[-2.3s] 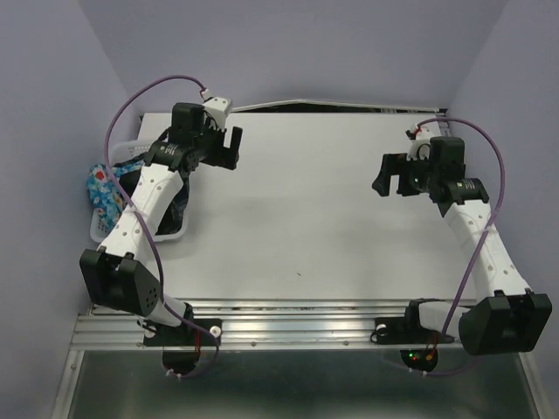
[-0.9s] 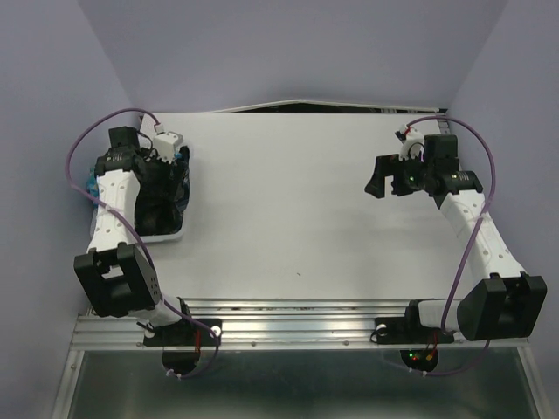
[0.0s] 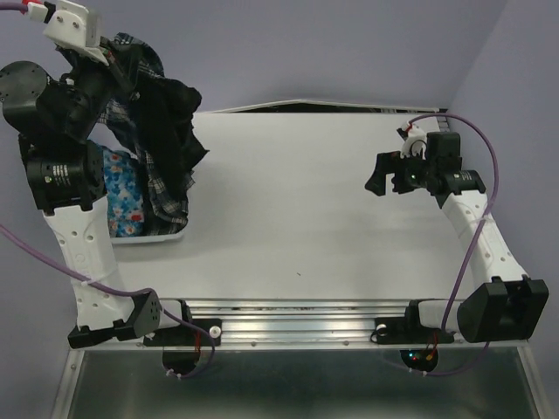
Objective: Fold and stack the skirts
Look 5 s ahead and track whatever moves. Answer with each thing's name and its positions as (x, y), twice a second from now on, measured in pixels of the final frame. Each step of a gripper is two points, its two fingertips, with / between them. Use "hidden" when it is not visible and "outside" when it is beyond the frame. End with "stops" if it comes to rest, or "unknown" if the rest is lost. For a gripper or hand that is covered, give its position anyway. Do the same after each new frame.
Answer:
dark plaid skirt: (155, 131) (223, 136) (260, 112) (298, 164) (322, 190) (339, 207) (339, 212) (339, 212) (339, 212) (339, 204) (339, 206)
white plastic basket: (142, 190) (158, 192) (194, 192) (196, 192) (197, 192) (197, 192) (197, 192) (194, 191) (160, 187) (154, 186) (154, 186)
blue floral skirt: (118, 194) (142, 198) (184, 197) (200, 198) (203, 198) (203, 198) (203, 198) (200, 197) (169, 194) (162, 194) (162, 194)
robot's left gripper: (144, 40)/(144, 40) (245, 22)/(245, 22) outside outside (364, 45)/(364, 45) (377, 232)/(377, 242) (286, 139)/(310, 158) (244, 188)/(267, 199) (214, 187)/(238, 193) (236, 143)/(262, 152) (232, 132)/(254, 143)
robot's right gripper: (366, 185)/(391, 180) (366, 179)/(390, 174) (362, 176)/(384, 170) (409, 144)/(436, 152) (402, 144)/(426, 151) (402, 147)/(428, 151) (379, 165)/(401, 169) (370, 175)/(394, 178) (377, 181)/(402, 186) (375, 179)/(375, 179) (348, 178)/(348, 178)

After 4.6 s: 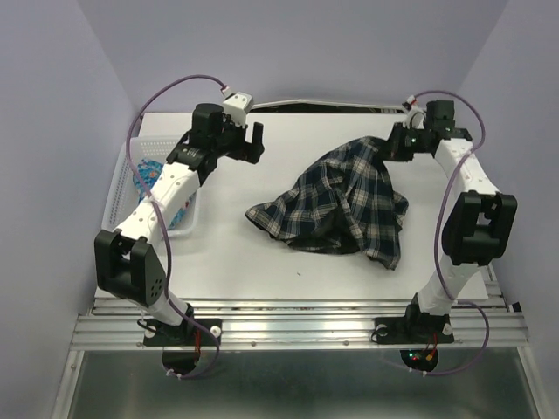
dark plaid skirt: (339, 203) (339, 207) (358, 223) (364, 226) (365, 228) (350, 220) (318, 182) (312, 161) (320, 106) (316, 141) (312, 176)
robot's left gripper: (237, 139)/(262, 148) (238, 140)/(258, 152) (298, 159)/(313, 176) (327, 147)/(341, 160) (346, 182)/(355, 193) (331, 181)/(331, 181) (292, 125)/(292, 125) (275, 124)/(275, 124) (275, 59)/(275, 59) (243, 151)/(263, 172) (239, 196)/(249, 216)
robot's right gripper: (375, 158)/(375, 158) (362, 210)/(362, 210) (388, 249)/(388, 249) (397, 261)/(397, 261) (398, 261)/(398, 261) (396, 249)/(396, 249) (390, 167)/(390, 167) (385, 141)/(385, 141) (392, 75)/(392, 75) (396, 201)/(407, 172) (388, 216)/(396, 194)

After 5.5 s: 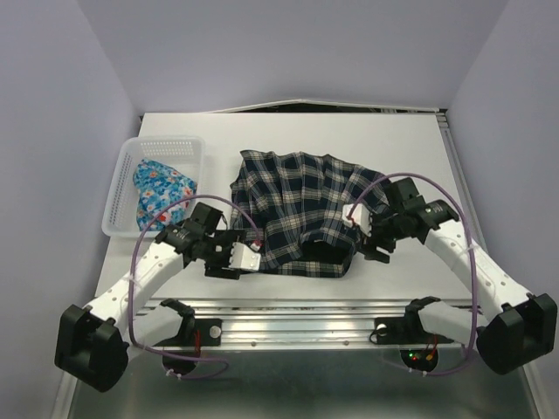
robot's left gripper: (235, 246)/(230, 270) (260, 241)/(255, 261) (265, 249)/(261, 269) (254, 232)/(257, 252) (264, 222)/(270, 244) (276, 249)/(276, 270) (279, 254)/(280, 264) (281, 242)/(281, 242) (264, 197)/(264, 197) (245, 189)/(245, 189) (245, 190)/(245, 190)
robot's right gripper: (365, 257)/(367, 236) (351, 252)/(356, 234) (349, 248)/(354, 231) (365, 258)/(364, 235) (343, 264)/(345, 246) (330, 259)/(336, 245) (328, 255)/(336, 243) (331, 254)/(341, 242) (340, 232)/(350, 212) (354, 278)/(354, 258) (337, 278)/(336, 262)

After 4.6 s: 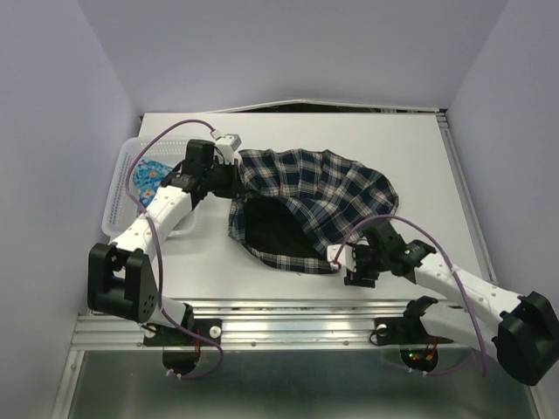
dark plaid skirt: (309, 207) (309, 207) (306, 189) (310, 192) (319, 200) (319, 200) (282, 168) (245, 136) (205, 140) (265, 190) (288, 220)
robot's left gripper: (245, 190)/(245, 190) (245, 190)/(245, 190) (241, 190)/(241, 190) (229, 197)/(236, 203) (239, 204)/(246, 233) (283, 221)/(272, 247) (287, 238)/(287, 238) (222, 70)/(222, 70) (238, 81)/(238, 81) (245, 103)/(245, 104) (254, 156)/(254, 156)
robot's right gripper: (351, 281)/(349, 261) (336, 275)/(335, 262) (358, 219)/(358, 219) (380, 215)/(380, 215) (382, 230)/(382, 230) (382, 230)/(382, 230) (382, 230)/(382, 230) (427, 98)/(427, 98) (383, 126)/(407, 105) (360, 211)/(373, 188) (344, 246)/(348, 219)

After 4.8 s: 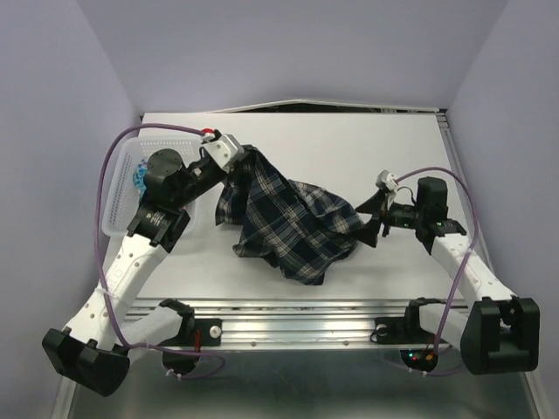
dark plaid skirt: (286, 218) (289, 222) (284, 222) (279, 222) (278, 218) (271, 212) (269, 214) (269, 214) (269, 214) (267, 213) (264, 212)
robot's left gripper: (253, 147)/(253, 147) (251, 155)/(252, 156) (248, 158)/(249, 158) (248, 158)/(248, 158) (244, 154)/(245, 155) (235, 161)/(235, 161) (233, 164)/(234, 164) (233, 166)/(233, 166) (234, 167)/(234, 167) (228, 166)/(228, 166) (225, 164)/(225, 164)
robot's right gripper: (346, 232)/(354, 210) (351, 268)/(356, 240) (338, 248)/(341, 231) (326, 244)/(326, 233) (328, 237)/(328, 237) (330, 206)/(335, 199) (336, 201)/(338, 206) (335, 197)/(333, 213) (327, 200)/(326, 215) (333, 187)/(330, 202) (326, 192)/(324, 206)

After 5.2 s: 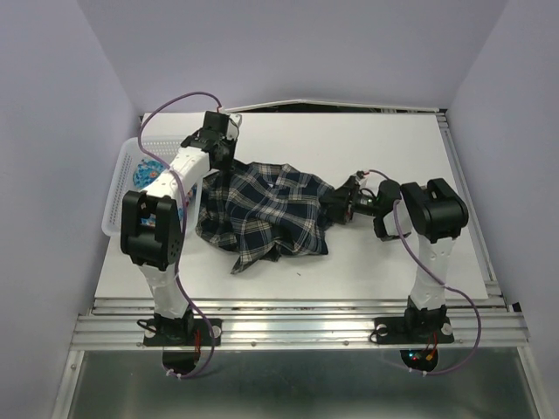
dark plaid skirt: (262, 212) (263, 211) (279, 144) (313, 161) (308, 167) (299, 154) (304, 149) (305, 110) (305, 177) (306, 196) (306, 196)
robot's left gripper: (226, 166)/(227, 166) (230, 166)/(230, 166) (204, 81)/(205, 82) (284, 146)/(284, 147) (268, 137)/(269, 138) (229, 116)/(230, 116) (233, 106)/(234, 106) (239, 66)/(239, 67) (241, 191)/(248, 223) (252, 185)/(258, 200) (257, 212)/(264, 226)
robot's right gripper: (319, 199)/(319, 211) (320, 196)/(320, 196) (357, 110)/(357, 110) (327, 123)/(327, 123) (345, 126)/(345, 126) (388, 100)/(388, 100) (381, 95)/(381, 95) (387, 54)/(387, 54) (377, 205)/(388, 174) (375, 204)/(383, 187) (370, 215)/(379, 209)

